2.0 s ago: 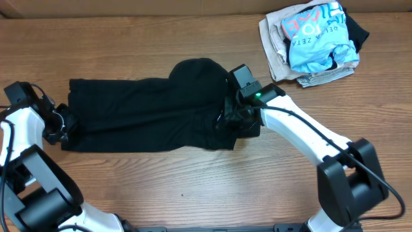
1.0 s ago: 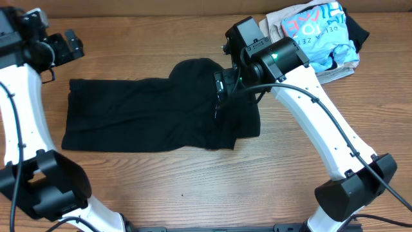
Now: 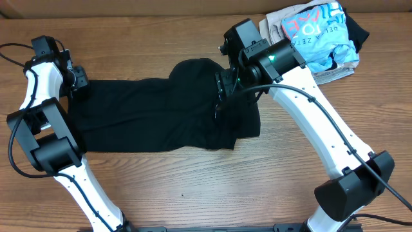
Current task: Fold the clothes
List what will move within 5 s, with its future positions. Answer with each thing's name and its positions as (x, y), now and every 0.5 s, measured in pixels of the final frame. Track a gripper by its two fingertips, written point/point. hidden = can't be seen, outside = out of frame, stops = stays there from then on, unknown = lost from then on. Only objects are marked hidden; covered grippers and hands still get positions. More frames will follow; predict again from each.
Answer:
robot's left gripper: (71, 88)/(86, 83) (75, 85)/(82, 83) (78, 84)/(78, 84) (66, 86)/(89, 78) (68, 86)/(87, 79) (69, 88)/(90, 81) (82, 87)/(83, 86) (85, 95)/(85, 95) stops
robot's right gripper: (221, 92)/(243, 85) (218, 87)/(240, 81) (215, 82)/(238, 75) (216, 81)/(238, 75) (216, 82)/(238, 76) (216, 83)/(239, 77) (212, 65)/(232, 60) (200, 56)/(224, 51) (198, 66)/(216, 62) (209, 70)/(214, 69) (194, 110)/(198, 108)

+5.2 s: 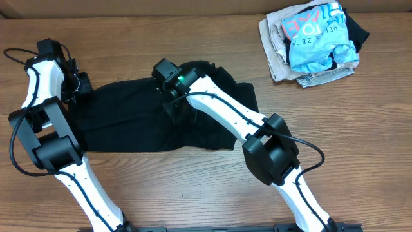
robot's left gripper: (85, 97)/(86, 97) (85, 97)/(86, 96) (85, 96)/(86, 96) (85, 96)/(86, 96) (85, 96)/(85, 96) (85, 96)/(85, 96) (85, 96)/(85, 96) (85, 96)/(85, 96) (85, 96)/(85, 96) (67, 85)/(68, 85) (69, 99)/(70, 99)
robot's right gripper: (179, 116)/(188, 111) (213, 54)/(231, 52) (203, 68)/(216, 66) (212, 80)/(212, 80) (181, 124)/(192, 119) (197, 83)/(215, 78) (192, 93)/(209, 86) (198, 92)/(201, 91) (210, 61)/(210, 61) (218, 67)/(218, 66) (208, 99)/(208, 99)

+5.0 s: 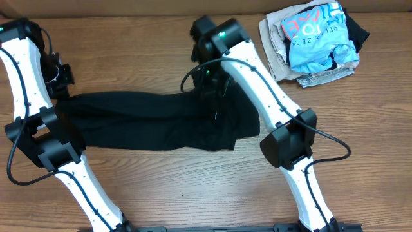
black shirt: (162, 119) (166, 122) (167, 122) (167, 122) (167, 122) (167, 122) (167, 122) (167, 121) (154, 118) (177, 117) (182, 119)
robot's left gripper: (69, 99)/(70, 99) (74, 124)/(91, 118) (70, 111)/(94, 101) (41, 99)/(75, 89) (52, 123)/(84, 112) (62, 123)/(91, 116) (71, 129)/(94, 124) (83, 130)/(84, 129) (70, 104)/(71, 104) (145, 94)/(146, 94) (164, 96)/(187, 101)
robot's right gripper: (208, 99)/(208, 99) (210, 128)/(226, 124) (218, 102)/(241, 97) (216, 112)/(242, 106) (208, 135)/(235, 126) (210, 151)/(237, 141) (209, 145)/(234, 136) (241, 106)/(264, 106) (265, 95)/(289, 99) (271, 88)/(297, 93) (270, 88)/(299, 94)

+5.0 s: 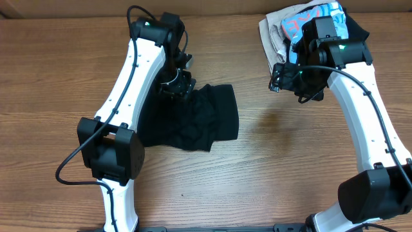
black shirt: (182, 119) (182, 119) (182, 119) (184, 118) (186, 117) (184, 117) (188, 117) (211, 115) (219, 117) (208, 122) (206, 122)
robot's left gripper: (164, 96)/(187, 101) (129, 94)/(157, 94) (119, 93)/(150, 91) (119, 93)/(151, 92) (123, 102)/(153, 100) (122, 101)/(153, 100) (122, 101)/(153, 100) (119, 101)/(150, 100) (116, 101)/(147, 99) stops
robot's right gripper: (270, 88)/(299, 94) (249, 111)/(269, 116) (220, 122)/(237, 127) (219, 120)/(233, 127) (229, 112)/(245, 118) (235, 107)/(251, 113) (224, 122)/(225, 122) (266, 107)/(266, 107) (216, 110)/(216, 110) (175, 143)/(189, 135) (202, 99)/(224, 98)

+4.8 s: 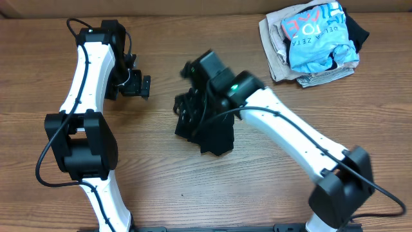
black shirt: (206, 122) (206, 122) (209, 124) (218, 127) (221, 120) (231, 102) (239, 92) (246, 96) (253, 100) (259, 102) (261, 100)
robot's right gripper: (179, 110)/(200, 103) (214, 109)/(220, 109) (197, 116)/(219, 117) (215, 124)/(246, 128) (231, 143)/(261, 143) (263, 100)/(292, 100) (228, 82)/(253, 97) (212, 88)/(234, 98) (218, 115)/(245, 112) (252, 115)/(280, 112) (259, 86)/(283, 107)

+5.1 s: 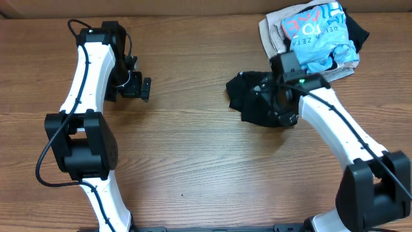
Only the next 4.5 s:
black shirt: (262, 100) (262, 100) (257, 92) (246, 94) (239, 77) (263, 34) (305, 14) (315, 27) stops
robot's left gripper: (117, 101)/(147, 100) (117, 101)/(147, 100) (117, 100)/(147, 99) (117, 100)/(147, 99) (117, 99)/(147, 98) (117, 99)/(147, 98) (117, 98)/(147, 97) (120, 95)/(150, 94) stops
robot's right gripper: (262, 92)/(283, 114) (263, 99)/(278, 122) (260, 95)/(268, 109) (254, 101)/(255, 102) (248, 82)/(248, 83) (281, 19)/(282, 19) (324, 5)/(325, 5) (318, 31)/(331, 41) (337, 10)/(361, 20) outside

